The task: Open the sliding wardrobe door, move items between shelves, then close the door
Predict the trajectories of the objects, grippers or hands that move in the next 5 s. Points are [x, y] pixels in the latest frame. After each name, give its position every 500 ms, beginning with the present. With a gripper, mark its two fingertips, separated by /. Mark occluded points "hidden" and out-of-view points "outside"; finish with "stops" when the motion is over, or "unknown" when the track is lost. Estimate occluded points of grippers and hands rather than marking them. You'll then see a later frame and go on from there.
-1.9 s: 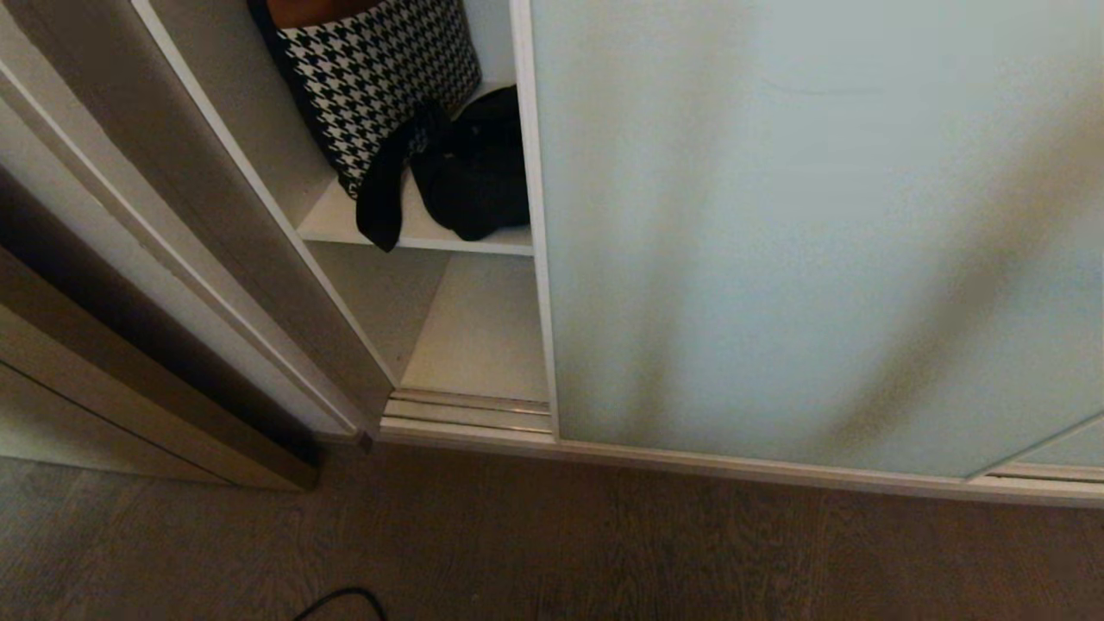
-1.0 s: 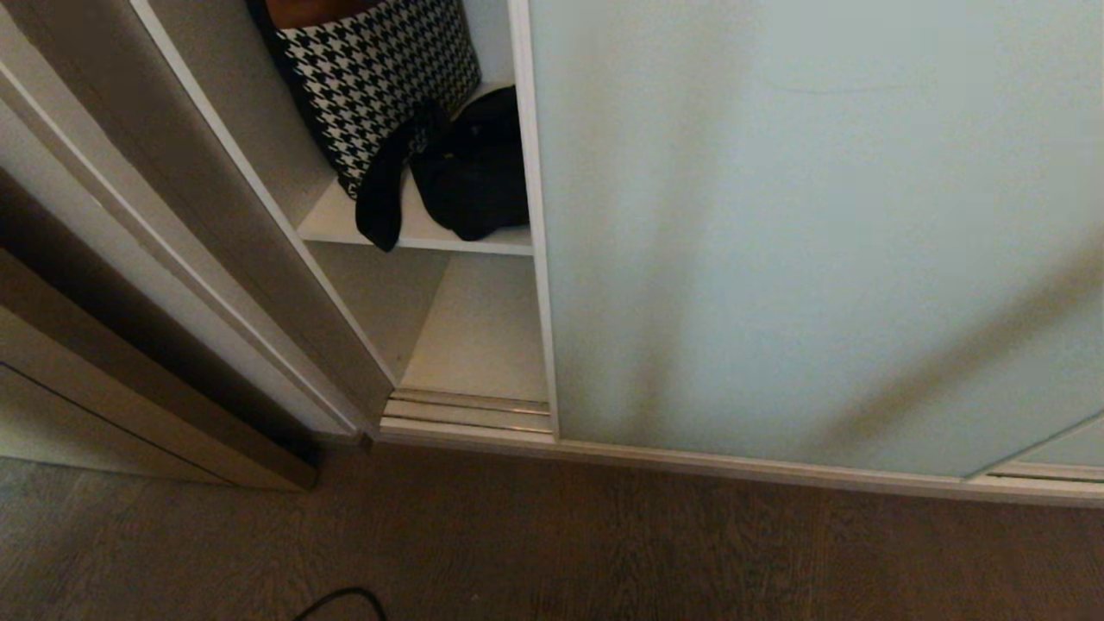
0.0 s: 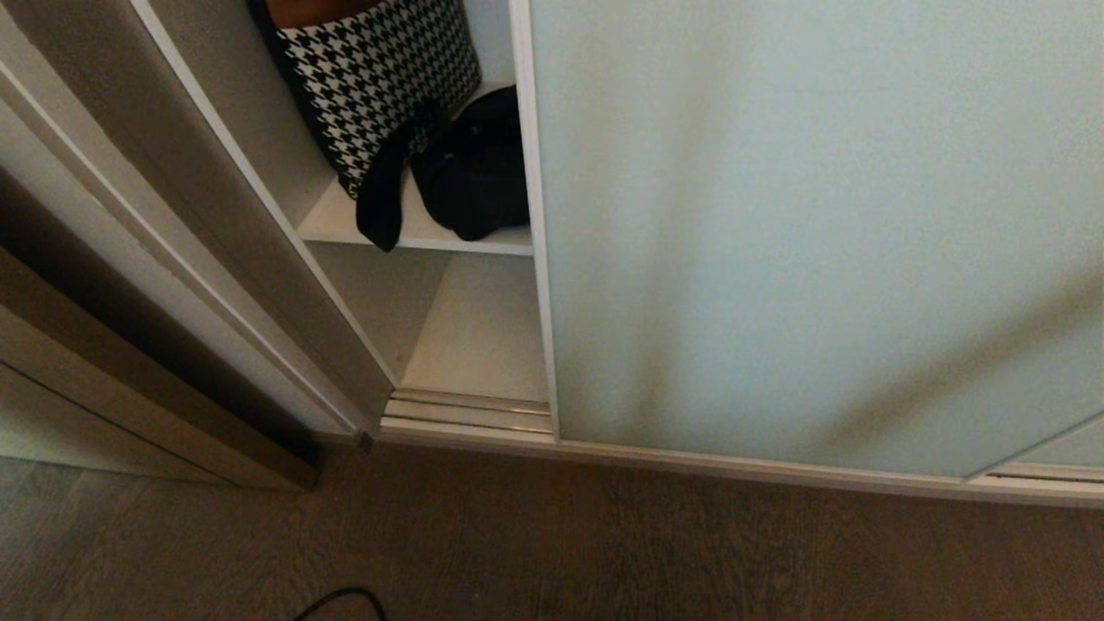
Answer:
frosted glass sliding wardrobe door: [818, 226] [818, 226] [818, 226] [818, 226] [818, 226] [817, 226] [807, 225] [795, 224] [740, 215] [684, 206] [634, 198]

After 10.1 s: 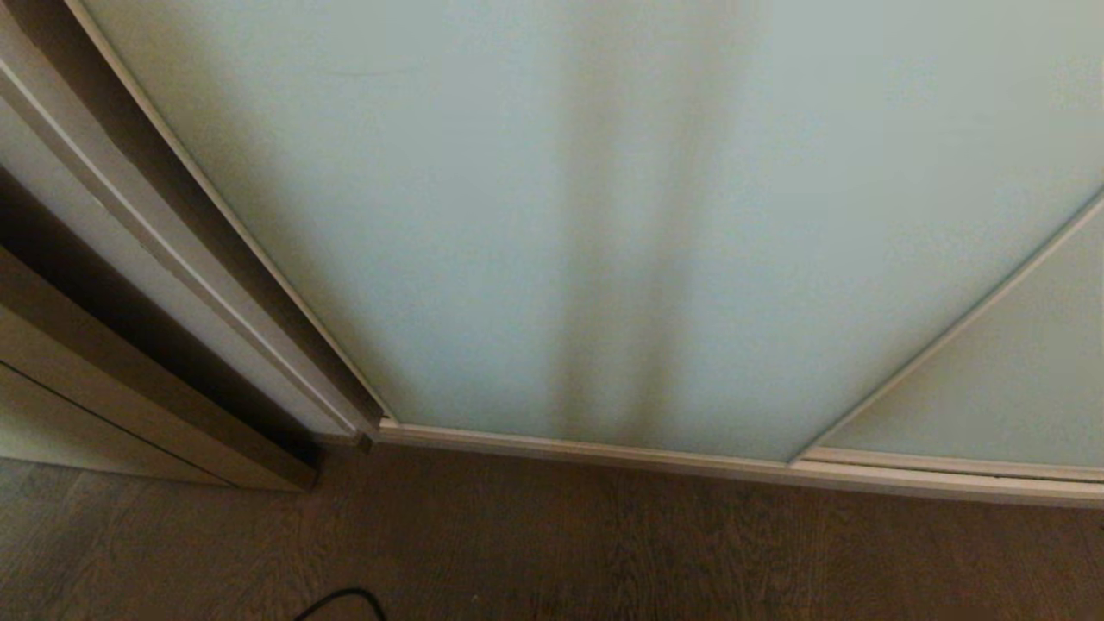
frosted glass sliding wardrobe door: [626, 195] [626, 195] [626, 195] [628, 195] [635, 197] [643, 199] [667, 204] [705, 211] [761, 221] [816, 227] [859, 235]
black robot gripper: outside [36, 90]/[3, 35] [62, 53]/[26, 12] [86, 26]/[51, 0] [122, 37]/[89, 2] [158, 47]/[127, 3] [214, 51]/[185, 3] [288, 49]/[260, 3] [276, 25]/[252, 1] [176, 144]/[153, 86] outside

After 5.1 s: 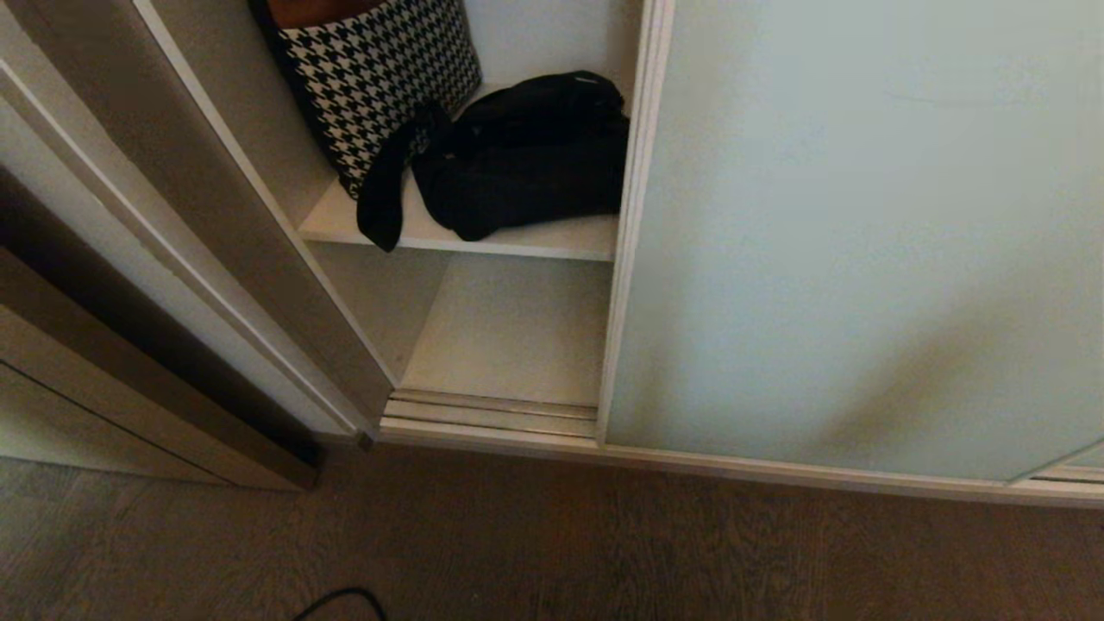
frosted glass sliding wardrobe door: [864, 236] [897, 244] [928, 257] [945, 269] [963, 280] [978, 292] [985, 303] [990, 310] stops
black robot gripper: outside outside outside outside outside outside outside [374, 188]/[365, 166] [391, 184]/[401, 169] [404, 176]/[427, 164] [404, 156]/[424, 141]

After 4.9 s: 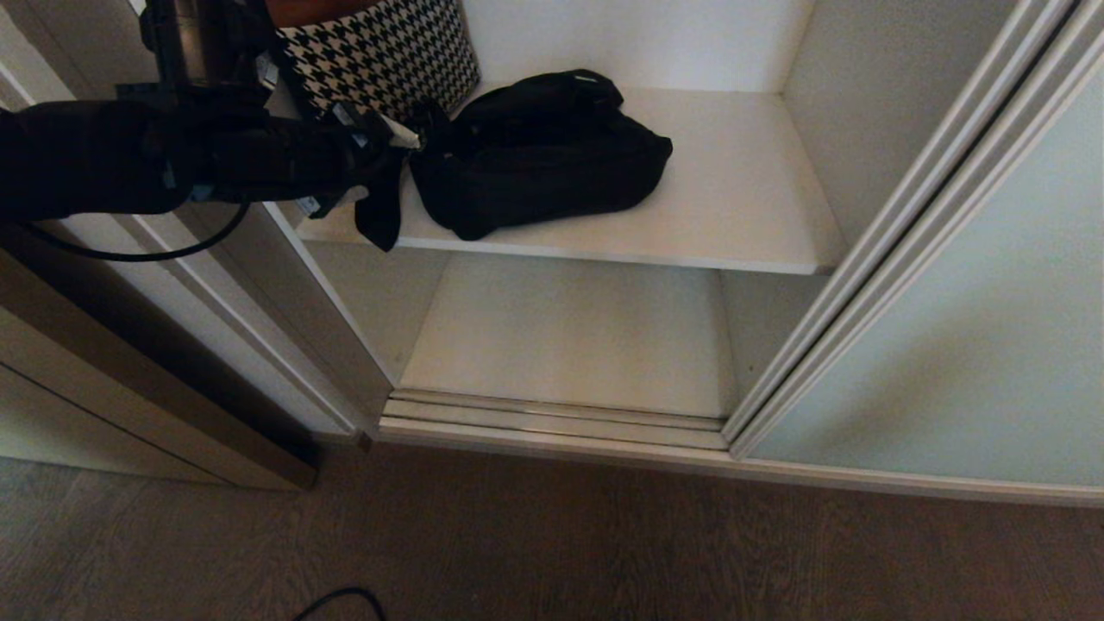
black fabric bag: [531, 157] [531, 157] [533, 157] [538, 155] [540, 155] [544, 157] [547, 154] [547, 158] [512, 152] [403, 143] [251, 172]
black robot gripper: [400, 157]/[419, 141] [414, 153]/[438, 143] [435, 169]/[459, 160] [458, 162]/[481, 152] [463, 164]/[485, 152] [471, 176]/[490, 165] [474, 176]/[490, 160] [483, 145]/[492, 130] [430, 73]/[444, 62] [267, 3]/[281, 0] outside

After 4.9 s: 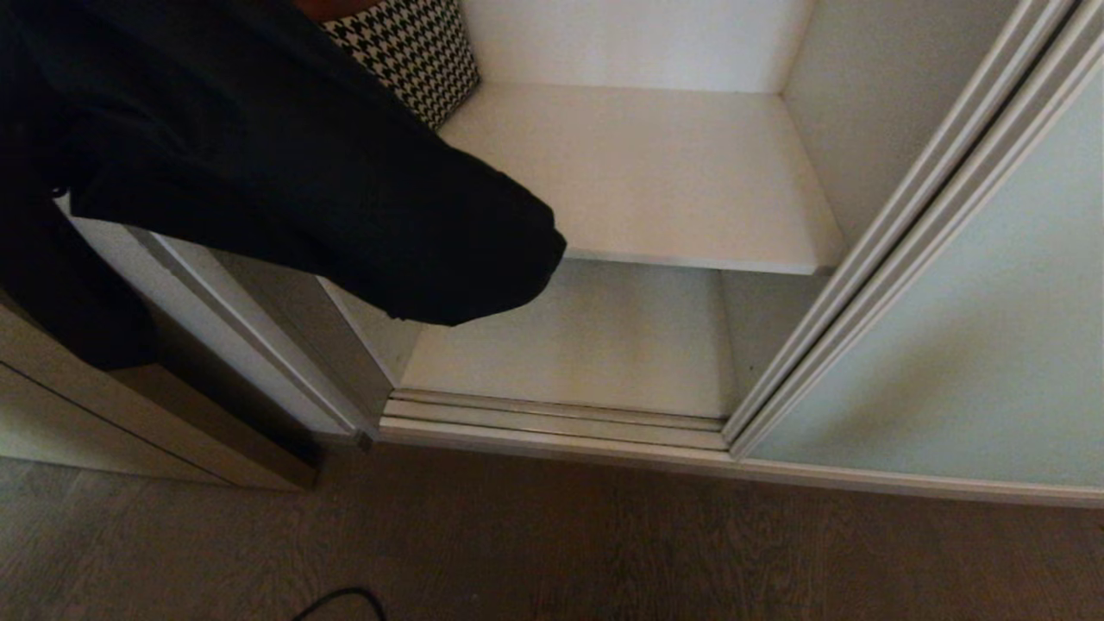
frosted glass sliding wardrobe door: [990, 310] [990, 310] [990, 310] [990, 310] [990, 310] [990, 310] [990, 313] [992, 325] [993, 335] stops
black fabric bag: [262, 162] [183, 239] [140, 347] [152, 418] [147, 504] [163, 528] [166, 532] [181, 504] [181, 485] [188, 470] [197, 463]

